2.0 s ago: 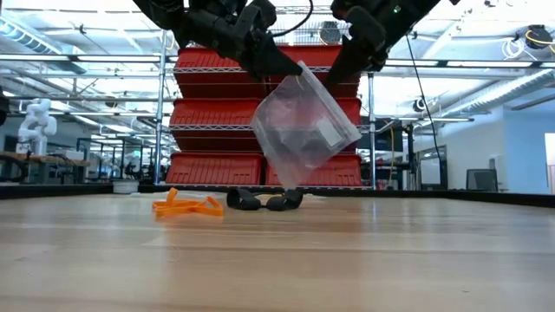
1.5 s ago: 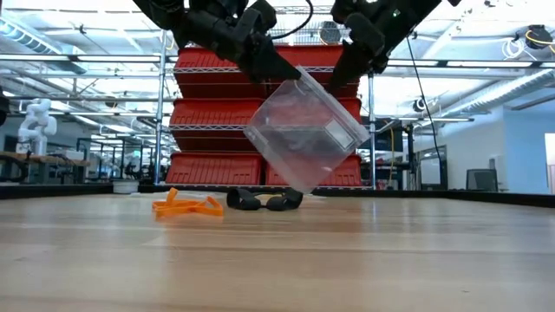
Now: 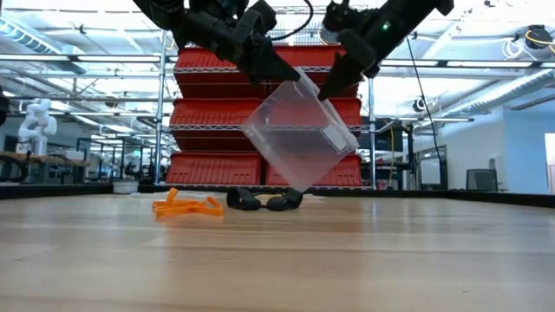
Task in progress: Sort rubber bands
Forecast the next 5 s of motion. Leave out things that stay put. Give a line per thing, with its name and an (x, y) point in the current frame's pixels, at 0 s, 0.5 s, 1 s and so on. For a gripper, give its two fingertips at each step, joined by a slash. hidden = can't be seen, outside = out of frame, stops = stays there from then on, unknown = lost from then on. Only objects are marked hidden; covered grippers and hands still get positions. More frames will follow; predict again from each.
clear plastic zip bag: (300, 131) (297, 134) (294, 138) (295, 139) (296, 139) (299, 139) (296, 135) (291, 133) (290, 129) (289, 131) (294, 135)
robot's left gripper: (297, 78)/(297, 78) (296, 79)/(296, 79) (291, 87)/(291, 87) (292, 87)/(292, 87) (292, 87)/(292, 87) (292, 87)/(292, 87) (294, 94)/(294, 94) (302, 80)/(302, 80) (309, 78)/(309, 78) (309, 86)/(309, 86) (290, 90)/(290, 90)
robot's right gripper: (319, 99)/(319, 99) (313, 97)/(313, 97) (313, 104)/(313, 104) (308, 110)/(308, 110) (317, 102)/(317, 102) (302, 103)/(302, 103) (303, 125)/(303, 125) (281, 118)/(284, 120) (288, 116)/(288, 116) (285, 113)/(287, 115) (294, 96)/(300, 104)

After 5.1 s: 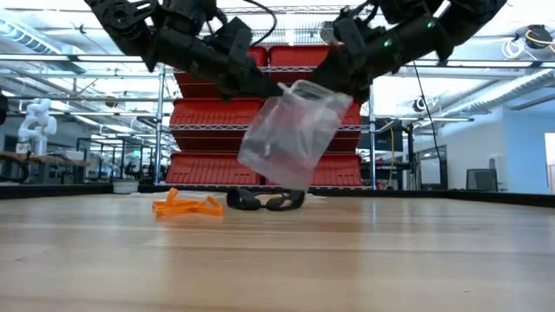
clear plastic zip bag: (295, 135) (277, 140) (258, 144) (261, 143) (264, 143) (266, 141) (268, 139) (269, 138) (266, 137) (267, 134) (274, 129)
black rubber band: (285, 200) (286, 201) (287, 201) (290, 153) (293, 106) (291, 94) (288, 92) (285, 93) (284, 109) (277, 116) (270, 118)
robot's left gripper: (282, 93)/(282, 93) (258, 91)/(258, 91) (255, 97)/(255, 97) (255, 98)/(255, 98) (255, 99)/(255, 99) (259, 91)/(259, 91) (260, 89)/(260, 89) (259, 90)/(259, 90) (260, 89)/(260, 89) (262, 93)/(262, 93) (266, 94)/(266, 94)
robot's right gripper: (298, 87)/(304, 96) (324, 100)/(325, 111) (301, 184)/(310, 194) (286, 203)/(290, 206) (286, 99)/(286, 99) (295, 82)/(295, 82) (287, 84)/(287, 84) (282, 78)/(282, 78) (280, 94)/(280, 94) (270, 96)/(270, 97) (276, 89)/(280, 92)

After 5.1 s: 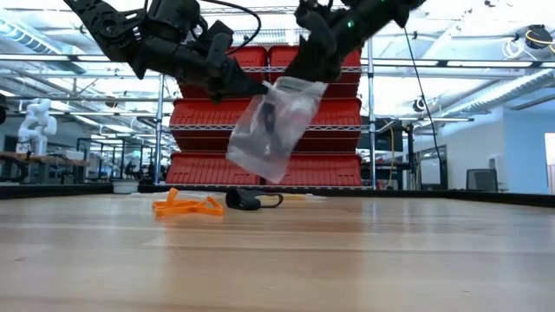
clear plastic zip bag: (275, 128) (271, 127) (271, 127) (272, 125) (270, 122) (263, 120) stops
black rubber band: (269, 119) (273, 120) (271, 124) (270, 131) (267, 141) (258, 144) (258, 146) stops
black rubber band: (262, 200) (262, 200) (262, 200) (262, 200) (262, 200) (262, 200) (262, 200) (262, 200) (267, 190) (275, 163) (278, 133)
robot's left gripper: (267, 91)/(267, 91) (256, 82)/(256, 82) (254, 81)/(254, 81) (254, 80)/(254, 80) (255, 79)/(255, 79) (255, 77)/(255, 77) (248, 82)/(248, 82) stops
robot's right gripper: (278, 82)/(282, 86) (324, 112)/(325, 118) (330, 109)/(334, 115) (316, 112)/(320, 116) (314, 100)/(314, 100) (302, 103)/(302, 103) (320, 105)/(325, 112) (292, 164)/(296, 169) (263, 210)/(266, 207) (270, 122)/(270, 123) (281, 75)/(281, 75)

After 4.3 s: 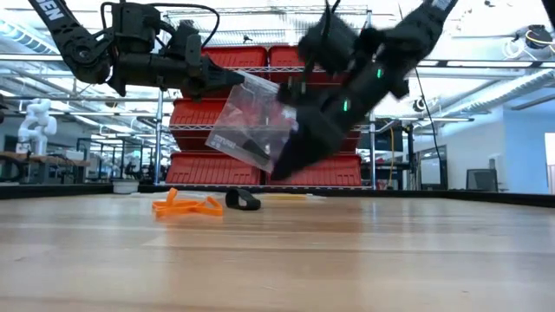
clear plastic zip bag: (262, 123) (262, 123) (262, 124) (261, 124) (251, 127) (246, 129) (254, 131) (256, 132) stops
black rubber band: (256, 150) (256, 150) (256, 149) (251, 148) (234, 149) (231, 152) (244, 158) (247, 159) (250, 161) stops
black rubber band: (274, 175) (277, 145) (280, 115) (282, 91) (271, 98) (264, 120) (260, 150) (263, 152) (265, 153) stops
black rubber band: (243, 199) (243, 199) (243, 199) (243, 199) (243, 199) (243, 199) (243, 199) (245, 199) (248, 199) (260, 153) (274, 86)
robot's right gripper: (270, 182)/(270, 182) (281, 78)/(281, 78) (281, 79)/(281, 79) (282, 85)/(282, 85) (267, 92)/(267, 92) (262, 114)/(266, 116) (290, 65)/(292, 74) (265, 118)/(271, 130) (228, 187)/(245, 192) (244, 167)/(245, 167) (281, 68)/(281, 68)

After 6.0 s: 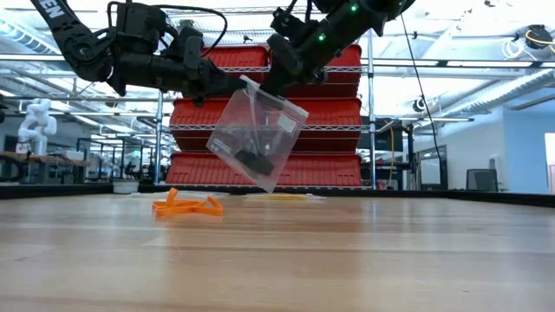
clear plastic zip bag: (258, 133) (260, 139) (261, 144) (283, 154) (315, 172) (336, 200) (346, 191) (355, 181) (353, 164) (347, 144) (343, 134)
black rubber band: (251, 163) (251, 170) (251, 177) (267, 186) (290, 196) (296, 201) (306, 201) (315, 201) (318, 189) (318, 173) (318, 165)
black rubber band: (258, 161) (259, 169) (261, 176) (278, 186) (301, 197) (305, 199) (310, 195) (315, 191) (313, 177) (309, 159) (307, 149)
black rubber band: (268, 98) (270, 126) (272, 154) (291, 176) (315, 193) (317, 198) (323, 192) (330, 185) (328, 168) (325, 149) (322, 138)
robot's left gripper: (247, 85)/(247, 85) (247, 86)/(247, 86) (249, 106)/(249, 106) (280, 94)/(280, 94) (323, 110)/(326, 99) (316, 104)/(316, 87) (300, 117)/(298, 101) (297, 121)/(298, 108) (303, 100)/(304, 87) (309, 98)/(309, 84) (314, 84)/(314, 79)
robot's right gripper: (258, 94)/(266, 96) (266, 58)/(275, 67) (349, 92)/(350, 92) (395, 132)/(395, 132) (397, 125)/(402, 132) (384, 159)/(406, 172) (352, 208)/(371, 212) (362, 167)/(362, 167) (362, 101)/(362, 101) (354, 88)/(354, 88) (349, 80)/(349, 80)

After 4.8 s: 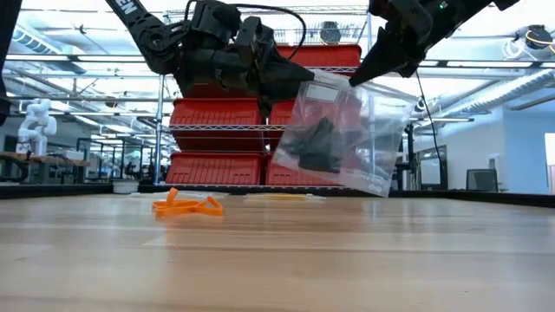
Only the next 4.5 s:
clear plastic zip bag: (343, 133) (342, 135) (341, 137) (340, 140) (337, 141) stops
black rubber band: (318, 164) (317, 167) (315, 170) (314, 173) (309, 175) (307, 175) (306, 175) (310, 176) stops
black rubber band: (307, 148) (306, 151) (305, 154) (304, 157) (301, 159) (300, 160) stops
black rubber band: (323, 137) (321, 140) (320, 144) (318, 147) (318, 152) (316, 154) stops
robot's left gripper: (313, 90)/(313, 78) (313, 86)/(313, 85) (313, 86)/(313, 86) (313, 89)/(313, 89) (313, 91)/(313, 91) (314, 90)/(314, 90) (311, 95)/(311, 95) stops
robot's right gripper: (350, 82)/(350, 82) (347, 79)/(348, 80) (320, 62)/(321, 70) (315, 79)/(316, 82) (317, 81)/(317, 82) (340, 89)/(340, 89) (378, 111)/(378, 111) (386, 106)/(386, 106) (365, 103)/(366, 107) (367, 113)/(366, 115)

